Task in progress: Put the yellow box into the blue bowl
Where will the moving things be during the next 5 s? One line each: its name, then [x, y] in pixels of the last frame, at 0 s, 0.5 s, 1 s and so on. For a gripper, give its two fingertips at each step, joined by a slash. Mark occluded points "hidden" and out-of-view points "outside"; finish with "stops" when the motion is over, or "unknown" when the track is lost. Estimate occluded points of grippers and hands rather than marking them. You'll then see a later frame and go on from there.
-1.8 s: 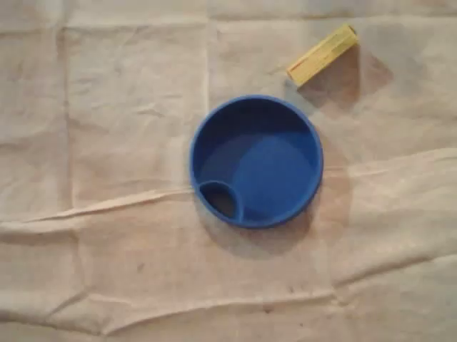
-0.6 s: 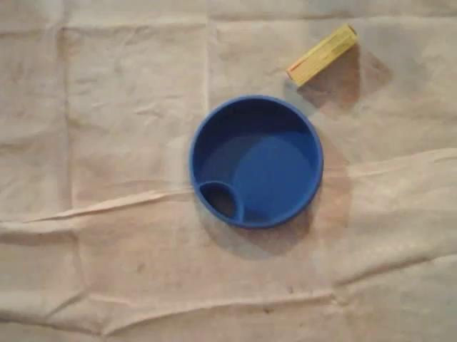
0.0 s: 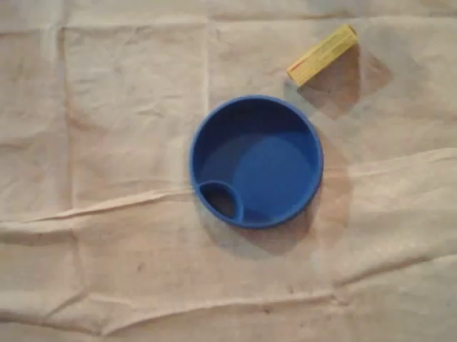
black robot gripper: outside outside outside [371, 35]/[354, 1] [363, 46]/[346, 11] [354, 61]/[336, 24] [356, 67]/[335, 30] [363, 66]/[340, 30] [360, 63]/[337, 29] [352, 54]/[333, 27] [345, 45]/[329, 26]

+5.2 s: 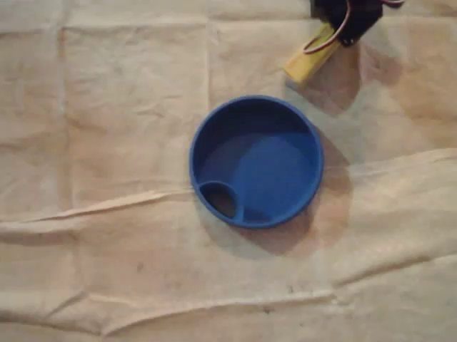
yellow box: [316, 52] [313, 49] [314, 47] [329, 51] [317, 77] [266, 117] [248, 137] [255, 144] [263, 152] stops
black robot gripper: [342, 41]/[327, 25] [339, 39]/[325, 23] [340, 37]/[327, 22] [359, 40]/[343, 20] [357, 68]/[340, 42] [307, 115]/[296, 89] [283, 142]/[274, 112] [281, 155]/[274, 118] [280, 168]/[273, 124] [271, 138]/[267, 123] [327, 65]/[321, 56]

